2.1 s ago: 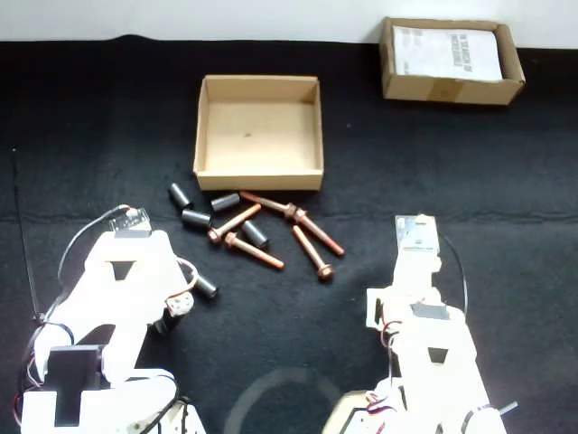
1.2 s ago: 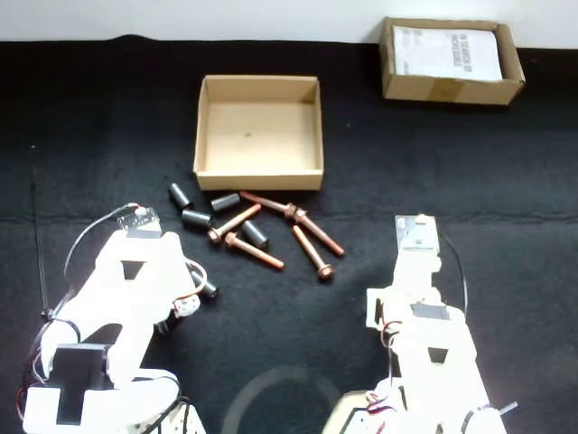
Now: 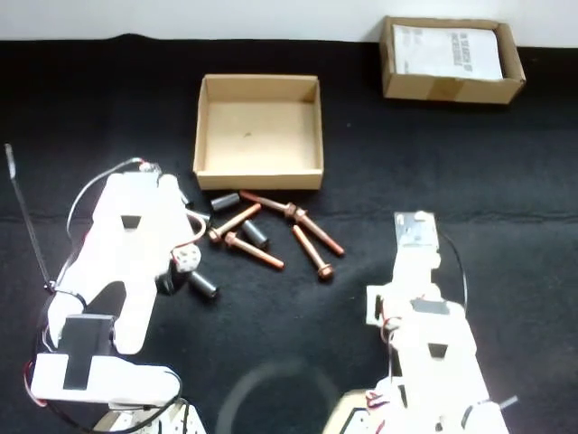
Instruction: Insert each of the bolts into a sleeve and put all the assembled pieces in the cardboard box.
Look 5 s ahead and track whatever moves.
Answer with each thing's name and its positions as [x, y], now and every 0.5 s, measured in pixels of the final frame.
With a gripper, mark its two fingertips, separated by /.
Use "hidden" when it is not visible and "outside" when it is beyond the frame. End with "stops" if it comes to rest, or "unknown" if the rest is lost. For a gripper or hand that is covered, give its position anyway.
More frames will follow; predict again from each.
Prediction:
left gripper: [161, 291]/[170, 293] [141, 235]/[150, 236] [105, 277]/[114, 277] [76, 291]/[84, 289] [46, 306]/[55, 302] [41, 310]/[49, 305] [42, 311]/[50, 306] [42, 312]/[51, 307] [42, 312]/[51, 307] [48, 312]/[56, 307] [97, 308]/[106, 306]
right gripper: [396, 329]/[406, 329] [388, 282]/[398, 280] [366, 280]/[377, 275] [295, 278]/[311, 265] [224, 276]/[244, 256] [206, 281]/[226, 260] [201, 287]/[220, 267] [196, 294]/[215, 274] [203, 285]/[217, 271] [210, 253]/[223, 241] [272, 183]/[287, 176]

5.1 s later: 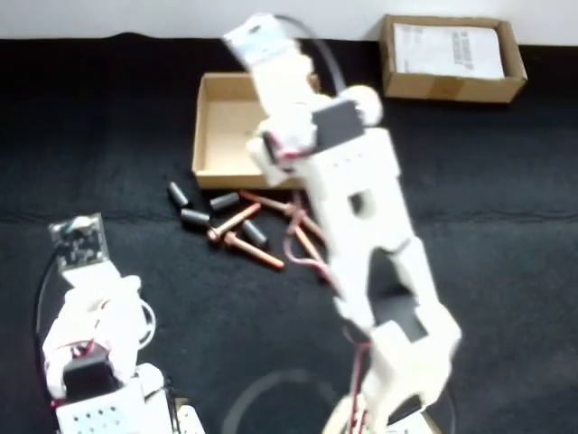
copper bolt: [254, 251] [254, 251] [254, 251] [253, 252] [252, 257] [249, 262] [250, 260] [254, 249] [256, 244] stops
black sleeve: [255, 234] [255, 234] [255, 234] [254, 234] [250, 236] [243, 241] hidden hidden [258, 225] stops
left gripper: [109, 307]/[118, 306] [138, 280]/[149, 280] [203, 258]/[223, 253] [222, 263]/[255, 246] [222, 258]/[262, 248] [218, 262]/[257, 249] [215, 284]/[253, 268] [220, 281]/[256, 265] [215, 265]/[251, 245] [217, 261]/[252, 240] [224, 256]/[242, 236]
right gripper: [287, 167]/[303, 161] [383, 222]/[400, 218] [402, 265]/[419, 262] [402, 270]/[419, 267] [402, 270]/[419, 267] [402, 270]/[419, 267] [402, 270]/[419, 267] [401, 272]/[418, 268] [397, 278]/[415, 274] [397, 278]/[415, 274] [395, 281]/[412, 278]

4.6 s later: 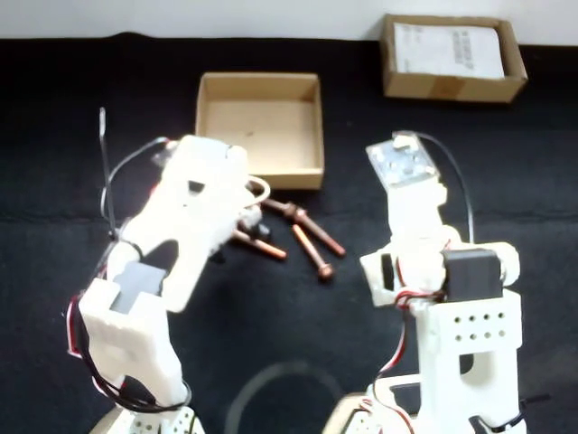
black sleeve: hidden hidden hidden hidden hidden hidden [331, 200] [326, 231] [324, 235] [323, 224] [323, 221]
copper bolt: [256, 242] [256, 242] [242, 253] [230, 248] [225, 220] [214, 238] [210, 231] [223, 180] [264, 182] [296, 191] [310, 165]
left gripper: [219, 262]/[254, 241] [225, 254]/[239, 235] [222, 248]/[236, 238] [221, 228]/[235, 227] [218, 199]/[232, 199] [206, 224]/[222, 225] [202, 229]/[219, 231] [207, 171]/[228, 172] [245, 171]/[268, 174] [278, 180]/[300, 184] [292, 152]/[315, 158]
right gripper: [397, 278]/[415, 274] [394, 282]/[411, 278] [394, 283]/[411, 279] [390, 285]/[408, 281] [373, 264]/[391, 260] [351, 216]/[370, 212] [318, 203]/[340, 201] [314, 235]/[336, 229] [312, 239]/[334, 232] [311, 228]/[333, 222] [311, 224]/[333, 219]

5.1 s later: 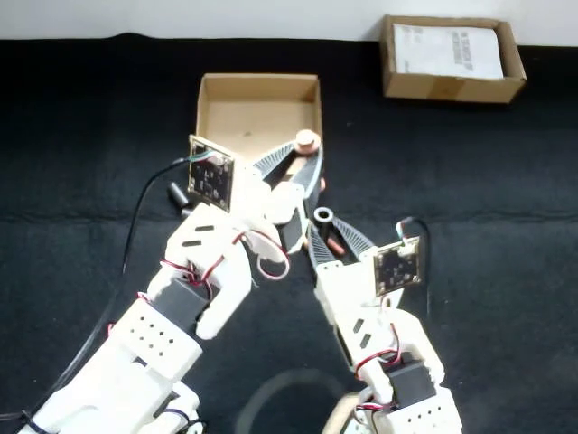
copper bolt: [312, 157] [325, 177] [322, 184] [319, 191] [319, 210] [320, 217] [322, 226] hidden hidden hidden [375, 276]
copper bolt: [312, 252] hidden hidden hidden hidden [312, 252] [312, 252] [277, 258] [259, 261] stops
copper bolt: [319, 232] [319, 232] [319, 232] [319, 232] [319, 232] [319, 232] [319, 232] [325, 220] [328, 213] stops
left gripper: [295, 145]/[318, 150] [309, 164]/[331, 169] [307, 171]/[329, 176] [305, 178]/[326, 184] [306, 200]/[327, 209] [303, 204]/[336, 217] [278, 206]/[303, 213] [246, 229]/[260, 232] [216, 228]/[225, 229] [197, 219]/[205, 220] [194, 226]/[202, 226]
right gripper: [311, 224]/[333, 219] [311, 224]/[333, 219] [310, 225]/[332, 219] [310, 225]/[332, 220] [309, 227]/[330, 221] [314, 228]/[335, 224] [325, 218]/[340, 216] [341, 214]/[352, 212] [362, 226]/[370, 224] [377, 243]/[386, 241] [381, 254]/[390, 253]

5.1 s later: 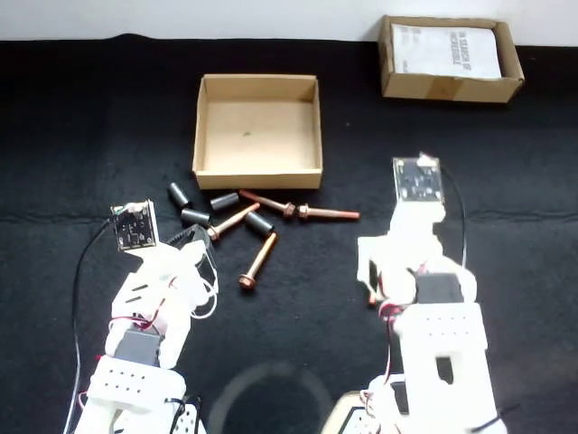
copper bolt: [375, 276] [375, 276] [375, 276] [375, 276] [375, 276] [374, 275] [373, 274] [371, 266] [364, 247] [356, 227] [328, 194]
right gripper: [382, 257]/[391, 255] [378, 263]/[392, 261] [374, 269]/[393, 268] [369, 276]/[394, 274] [366, 279]/[392, 277] [363, 278]/[390, 276] [364, 273]/[386, 272] [363, 262]/[380, 262] [355, 242]/[372, 242] [347, 221]/[364, 220] [319, 189]/[335, 187]

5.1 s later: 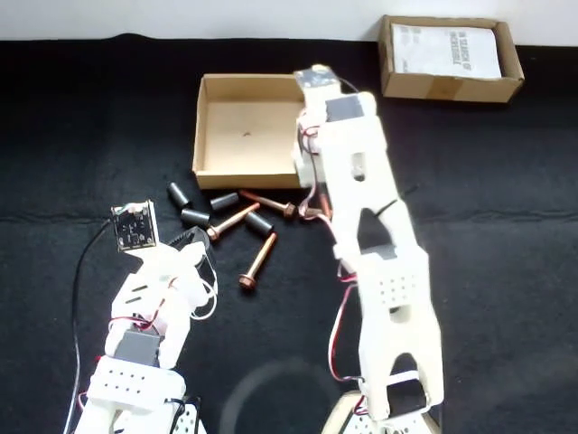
copper bolt: [322, 187] [312, 150] [299, 149] [288, 150] [288, 150] hidden hidden hidden [288, 150] hidden [288, 150]
left gripper: [193, 228]/[201, 229] [193, 228]/[201, 229] [193, 231]/[201, 232] [192, 231]/[201, 232] [181, 229]/[189, 230] [149, 220]/[157, 221] stops
right gripper: [312, 183]/[329, 180] [303, 146]/[319, 142] [290, 149]/[308, 141] [280, 147]/[305, 137] [285, 141]/[312, 134] [264, 213]/[289, 203] [257, 227]/[281, 214] [253, 232]/[274, 219] [249, 232]/[266, 219] [258, 213]/[274, 204] [321, 127]/[337, 123]

